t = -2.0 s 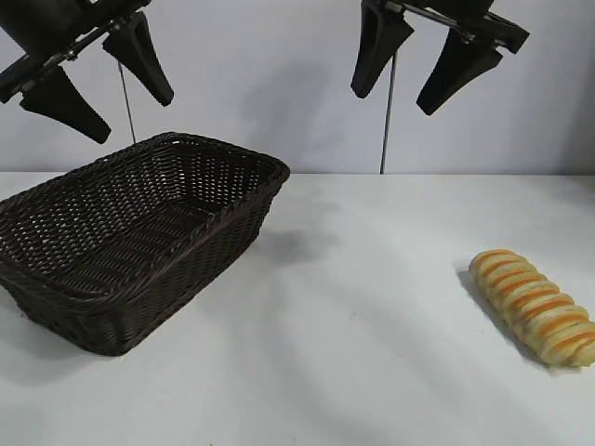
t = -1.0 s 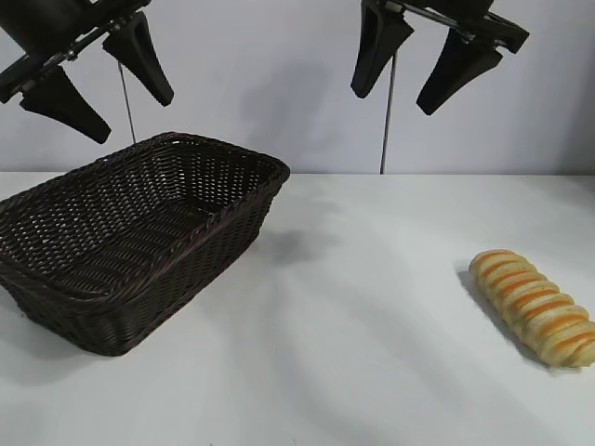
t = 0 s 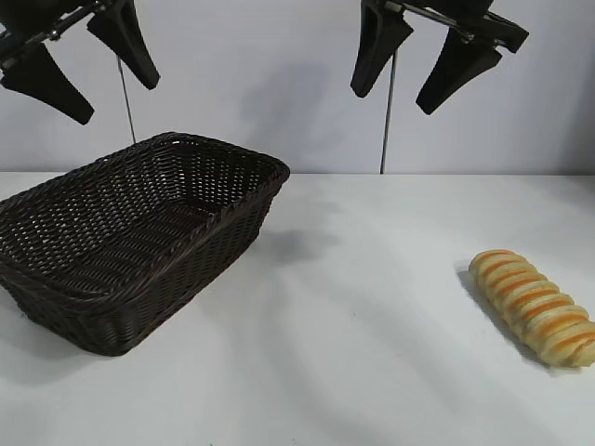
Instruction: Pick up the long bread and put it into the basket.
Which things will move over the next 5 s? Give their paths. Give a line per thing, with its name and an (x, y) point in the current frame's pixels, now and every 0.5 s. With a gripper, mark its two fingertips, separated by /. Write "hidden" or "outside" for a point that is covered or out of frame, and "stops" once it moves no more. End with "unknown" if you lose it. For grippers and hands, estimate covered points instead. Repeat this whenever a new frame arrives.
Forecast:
dark wicker basket: (132, 236) (132, 236) (132, 236) (132, 236) (132, 236) (132, 236) (132, 236) (132, 236) (135, 235) (139, 233) (144, 233)
left gripper: (88, 120)/(154, 85) (48, 111)/(122, 77) (2, 191)/(83, 164) (1, 203)/(65, 182) (1, 215)/(47, 199) (0, 227)/(30, 216) (0, 223)/(38, 210) (0, 242)/(49, 229) (6, 256)/(46, 245) (15, 264)/(38, 254) (18, 266)/(30, 257)

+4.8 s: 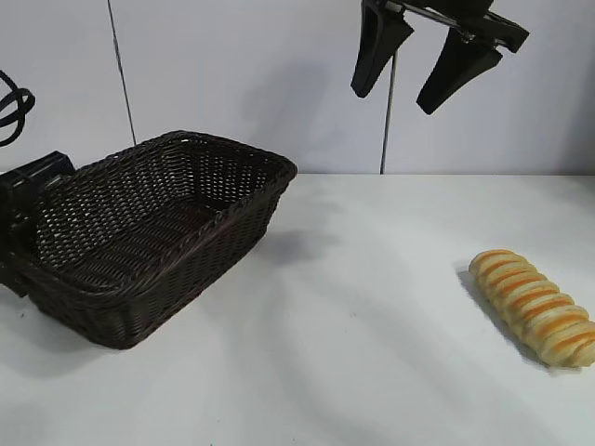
dark wicker basket: (142, 232) (148, 235) (158, 220) (175, 206) (199, 226) (216, 255) (223, 266) stops
left gripper: (20, 269)/(33, 260) (14, 260)/(26, 251) (16, 245)/(29, 236) (31, 229)/(44, 220) (66, 220)/(79, 213) (94, 240)/(108, 234) (107, 250)/(121, 244) (86, 207)/(120, 191) (57, 149)/(116, 122) (51, 128)/(121, 92) (66, 140)/(135, 98)
right gripper: (358, 94)/(424, 111) (358, 94)/(424, 111) (358, 94)/(424, 111) (358, 94)/(424, 111) (358, 94)/(424, 111) (358, 94)/(424, 111) (358, 94)/(424, 111) (358, 94)/(424, 111) (358, 94)/(424, 111) (366, 97)/(432, 111) (380, 102)/(447, 111)

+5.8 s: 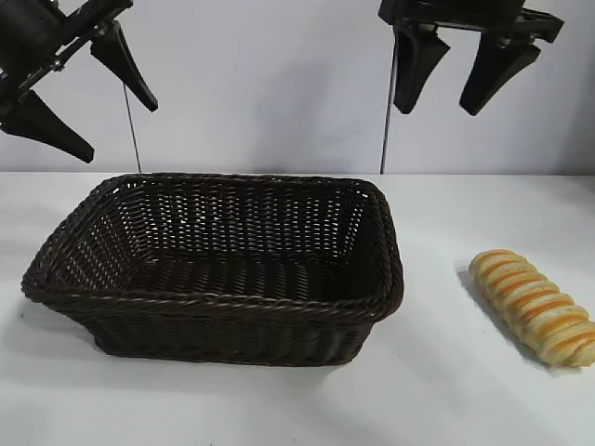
long striped bread: (534, 308) (534, 308) (534, 308) (534, 308) (534, 308) (535, 305) (532, 240) (513, 171) (429, 165) (343, 193) (281, 228)
right gripper: (403, 111)/(470, 112) (486, 124)/(555, 120) (505, 197)/(574, 191) (520, 274)/(590, 265) (513, 304)/(581, 294) (526, 307)/(559, 298) (525, 240)/(549, 231) (504, 171)/(528, 163) (421, 166)/(443, 158) (336, 195)/(358, 186) (277, 230)/(297, 220)

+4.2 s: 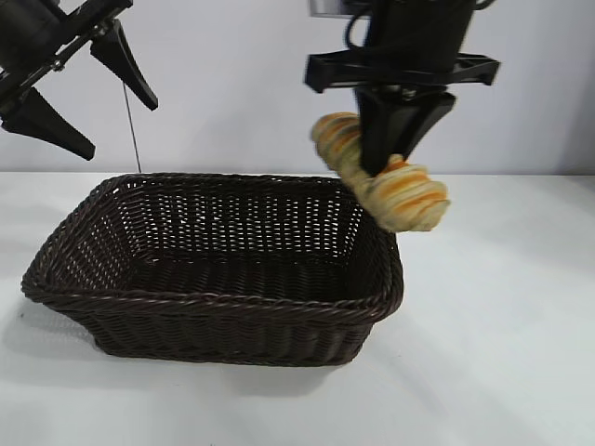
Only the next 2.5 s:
long striped bread: (379, 173) (318, 207) (272, 237) (276, 252) (279, 267) (282, 279)
right gripper: (372, 175)/(394, 166) (313, 209)/(333, 200) (272, 223)/(295, 215) (290, 173)/(327, 173) (308, 122)/(360, 130) (323, 82)/(386, 97)

